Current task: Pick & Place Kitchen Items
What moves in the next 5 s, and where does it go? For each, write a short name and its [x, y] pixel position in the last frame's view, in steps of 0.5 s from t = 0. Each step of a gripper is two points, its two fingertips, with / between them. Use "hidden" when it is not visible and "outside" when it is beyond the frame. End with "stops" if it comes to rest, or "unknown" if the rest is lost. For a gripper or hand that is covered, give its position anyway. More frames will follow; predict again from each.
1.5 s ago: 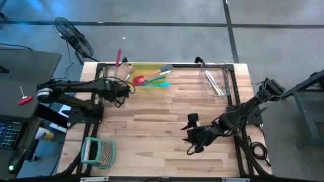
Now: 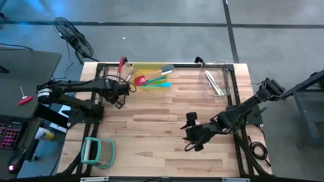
robot's left gripper: [112, 98]/[113, 99] [113, 98]/[115, 99] [113, 97]/[115, 98] [119, 91]/[120, 92] [140, 92]/[141, 94] [134, 99]/[134, 99] [126, 96]/[126, 96] [127, 104]/[127, 104] [130, 108]/[130, 108] [130, 112]/[130, 112] [130, 112]/[130, 112]
robot's right gripper: [182, 138]/[181, 130] [182, 138]/[181, 129] [182, 138]/[181, 129] [182, 137]/[181, 129] [183, 140]/[181, 132] [184, 128]/[184, 128] [208, 113]/[208, 113] [211, 107]/[211, 107] [206, 110]/[206, 110] [204, 107]/[204, 107] [204, 108]/[204, 108]

